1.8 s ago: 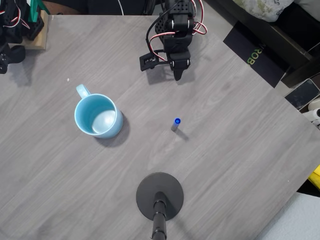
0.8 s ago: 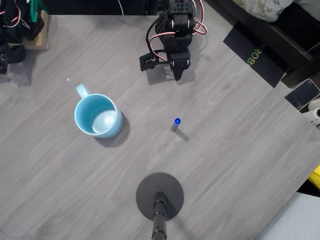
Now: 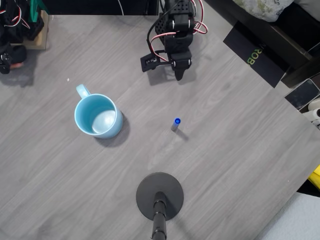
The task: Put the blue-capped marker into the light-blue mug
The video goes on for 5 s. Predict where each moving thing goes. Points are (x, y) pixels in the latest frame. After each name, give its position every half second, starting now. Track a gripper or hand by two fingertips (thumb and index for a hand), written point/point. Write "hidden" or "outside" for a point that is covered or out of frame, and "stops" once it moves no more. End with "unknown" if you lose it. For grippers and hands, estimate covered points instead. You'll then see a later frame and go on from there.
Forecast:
blue-capped marker: (175, 125) (175, 125) (175, 125) (175, 125) (175, 125) (175, 125) (175, 125) (174, 126) (167, 128) (141, 124) (117, 113)
black robot gripper: (178, 80)/(179, 80) (175, 83)/(177, 84) (162, 96)/(167, 96) (171, 98)/(184, 99) (167, 114)/(184, 115) (165, 126)/(182, 128) (171, 128)/(186, 129) (169, 132)/(179, 133) (162, 135)/(168, 135) (134, 130)/(141, 134) (108, 121)/(114, 124)
human hand: (10, 48)/(22, 64) (13, 50)/(14, 62) outside outside outside outside outside outside outside outside outside

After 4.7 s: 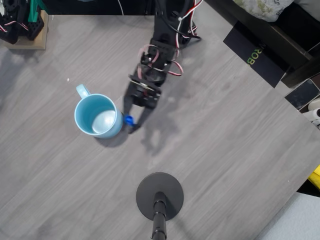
blue-capped marker: (131, 122) (108, 109) (89, 103) (88, 109) (92, 113) (93, 116) (92, 122) (96, 121) (100, 119) (102, 119) (102, 119)
black robot gripper: (123, 128)/(130, 133) (98, 116)/(104, 119) (78, 108)/(84, 112) (75, 113)/(80, 116) (79, 116)/(84, 120) (80, 117)/(86, 121) (87, 117)/(96, 124) (117, 112)/(124, 117) (148, 107)/(151, 110) (173, 102)/(174, 103) (176, 95)/(177, 96)

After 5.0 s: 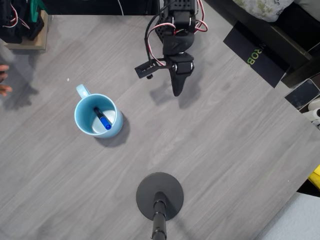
black robot gripper: (176, 95)/(177, 96) (181, 92)/(182, 92) (181, 88)/(182, 89) (179, 84)/(180, 85) (178, 80)/(178, 81) stops
human hand: (8, 67)/(7, 76) (21, 63)/(24, 75) (27, 59)/(24, 68) (22, 53)/(21, 67) (14, 47)/(19, 67) (12, 47)/(22, 64) outside outside outside outside outside

